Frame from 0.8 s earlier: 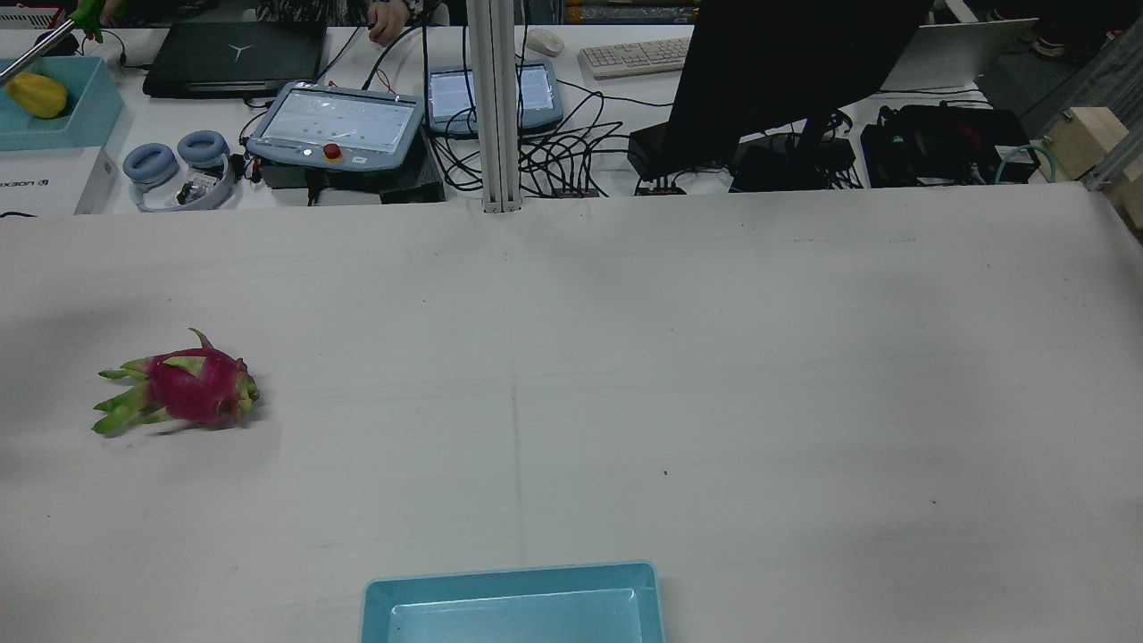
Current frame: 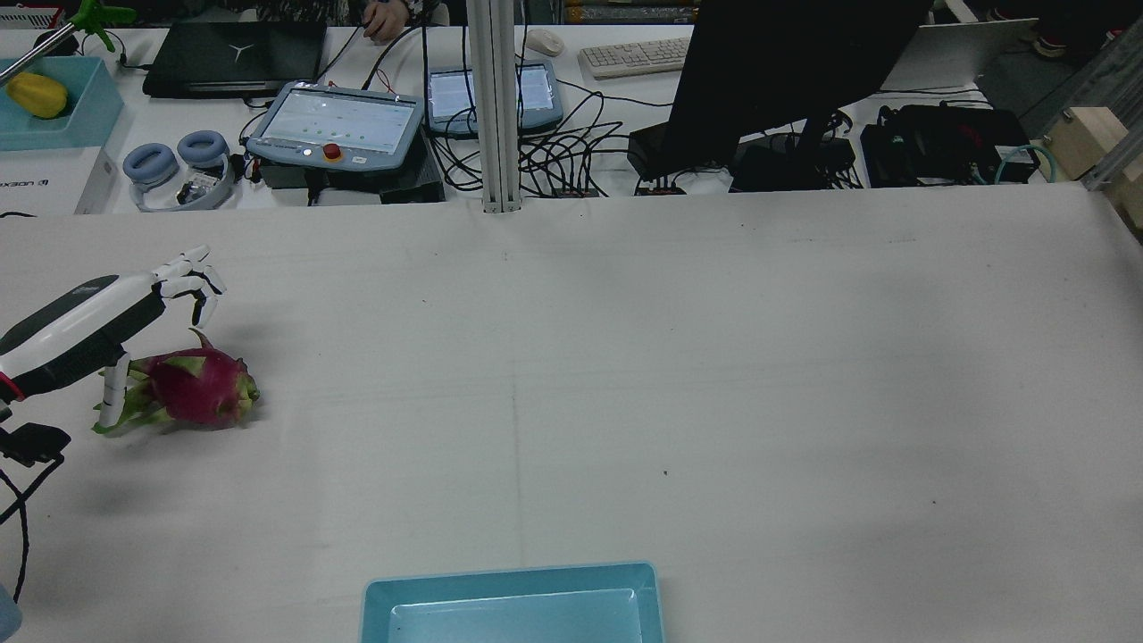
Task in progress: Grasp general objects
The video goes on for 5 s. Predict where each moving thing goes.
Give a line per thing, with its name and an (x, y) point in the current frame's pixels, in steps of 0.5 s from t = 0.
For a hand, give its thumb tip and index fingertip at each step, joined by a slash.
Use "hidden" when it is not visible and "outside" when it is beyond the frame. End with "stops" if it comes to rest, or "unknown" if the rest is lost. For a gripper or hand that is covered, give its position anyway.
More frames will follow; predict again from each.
pink dragon fruit: (186, 388) (186, 388) (186, 388) (189, 388) (194, 390) (198, 391) (215, 391) (239, 390) (262, 389) (317, 432) (371, 493)
five-fingered robot hand: (105, 425)/(196, 325) (110, 431)/(202, 334) (115, 437)/(207, 344) (122, 441)/(214, 351) (130, 443)/(222, 358) (138, 446)/(230, 366) (151, 444)/(241, 366) (167, 439)/(255, 363) (182, 435)/(268, 359) (229, 467)/(311, 395) (282, 521)/(358, 451)

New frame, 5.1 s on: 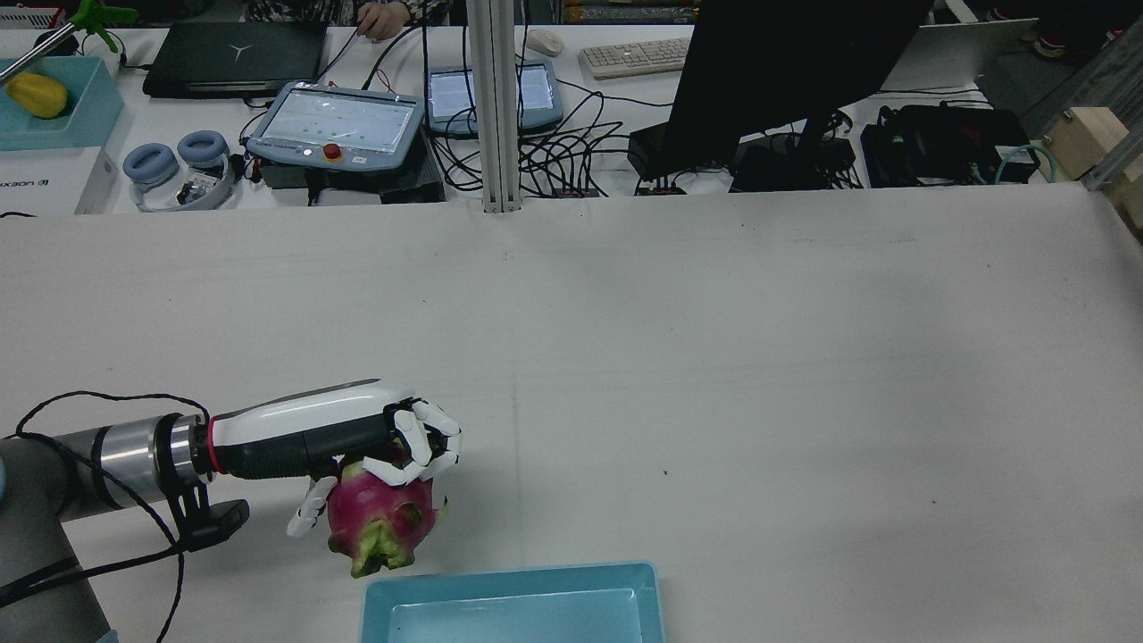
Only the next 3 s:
pink dragon fruit: (380, 505) hidden hidden hidden (536, 639) (561, 639) hidden
five-fingered robot hand: (291, 532)/(366, 463) (414, 641)/(488, 641) (403, 641)/(525, 641) (402, 641)/(602, 641) (402, 641)/(605, 641) (398, 641)/(603, 641) (342, 641)/(471, 621)

